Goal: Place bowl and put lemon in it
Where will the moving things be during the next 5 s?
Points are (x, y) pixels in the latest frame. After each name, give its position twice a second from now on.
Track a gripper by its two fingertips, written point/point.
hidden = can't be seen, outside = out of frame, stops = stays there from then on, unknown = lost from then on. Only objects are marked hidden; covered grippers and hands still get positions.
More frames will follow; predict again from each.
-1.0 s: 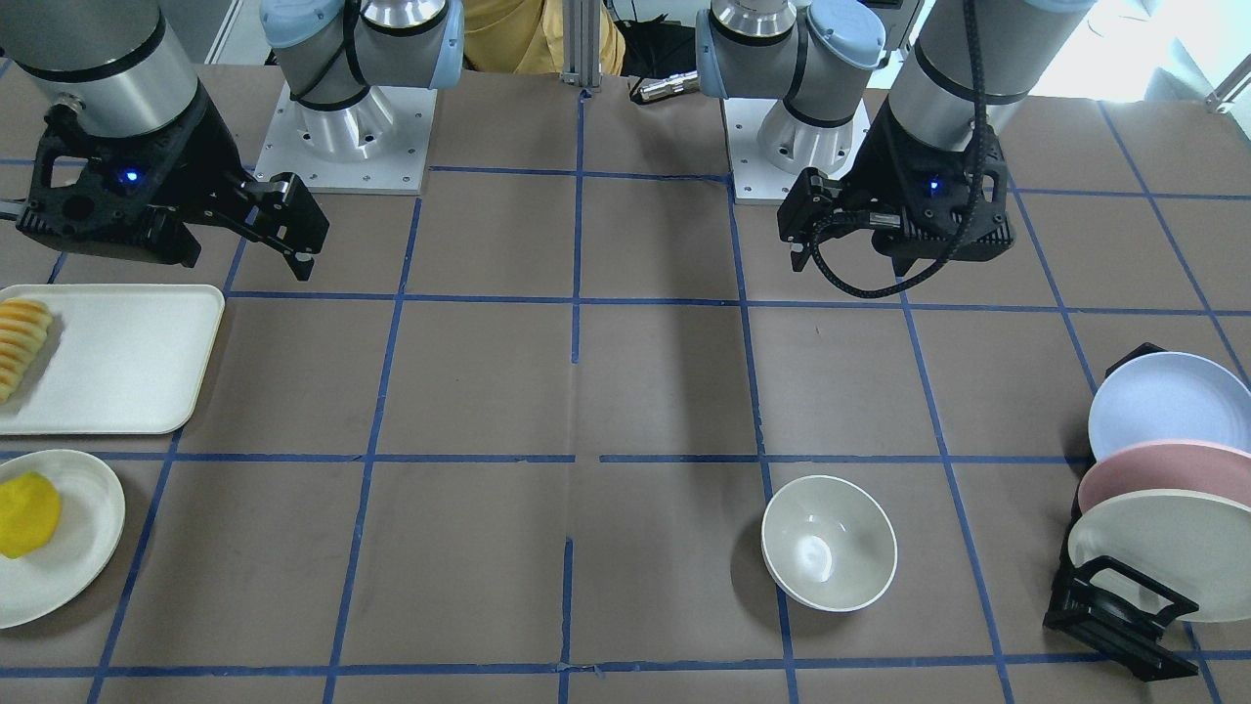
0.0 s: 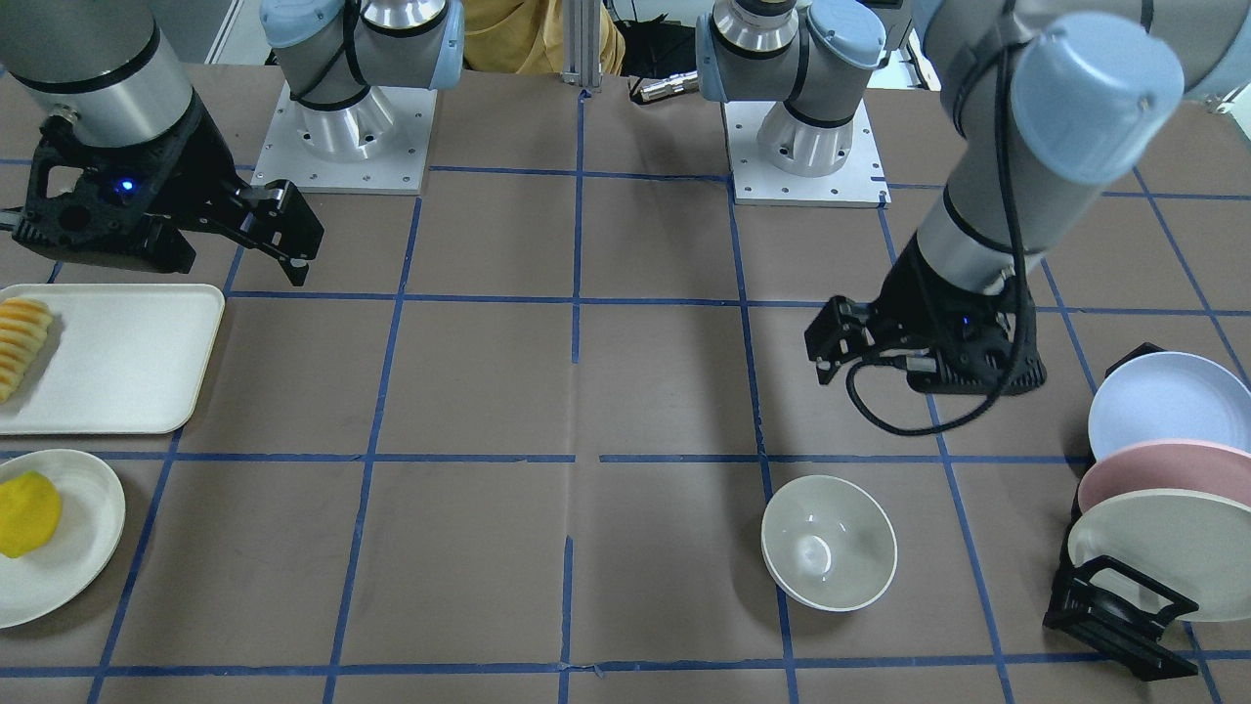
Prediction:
white bowl: (829, 544) (829, 544) (829, 544) (829, 544) (825, 544) (820, 545) (748, 516) (651, 474) (575, 443) stops
yellow lemon: (25, 514) (25, 514) (25, 514) (25, 514) (25, 514) (25, 514) (46, 504) (74, 489) (128, 473) (273, 456) (418, 438)
robot's left gripper: (916, 381)/(826, 379) (934, 519)/(854, 514) (918, 565)/(846, 562) (901, 557)/(854, 557) (873, 555)/(872, 555) (871, 550)/(871, 550) (846, 538)/(846, 538) (678, 478)/(678, 478) (637, 449)/(637, 449) (637, 451)/(631, 451) (686, 450)/(634, 449)
robot's right gripper: (299, 279)/(195, 267) (210, 352)/(103, 343) (70, 430)/outside (12, 490)/outside (37, 499)/outside (55, 510)/outside (43, 511)/outside (29, 468)/outside (189, 468)/(121, 471) (343, 461)/(281, 456) (456, 442)/(397, 434)

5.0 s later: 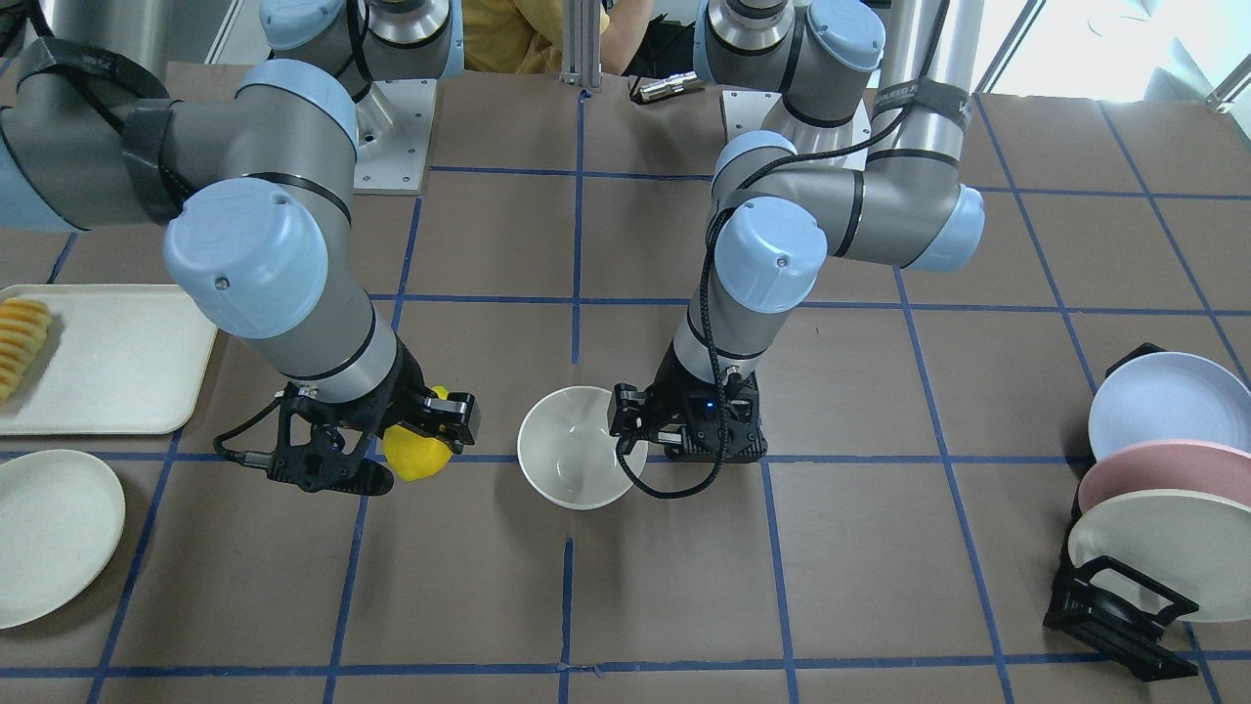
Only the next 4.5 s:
yellow lemon: (418, 438) (472, 443) (526, 448) (579, 453) stops
robot's left gripper: (686, 450)/(634, 449) (821, 377)/(734, 370) (875, 293)/(781, 286) (869, 301)/(777, 295) (866, 291)/(775, 284) (865, 288)/(773, 282) stops
robot's right gripper: (456, 442)/(397, 434) (522, 436)/(465, 431) (590, 442)/(535, 440) (605, 454)/(553, 454) (605, 457)/(557, 456) (605, 454)/(549, 453) (597, 444)/(522, 442) (519, 428)/(436, 425) (376, 389)/(286, 377) (352, 355)/(260, 343)

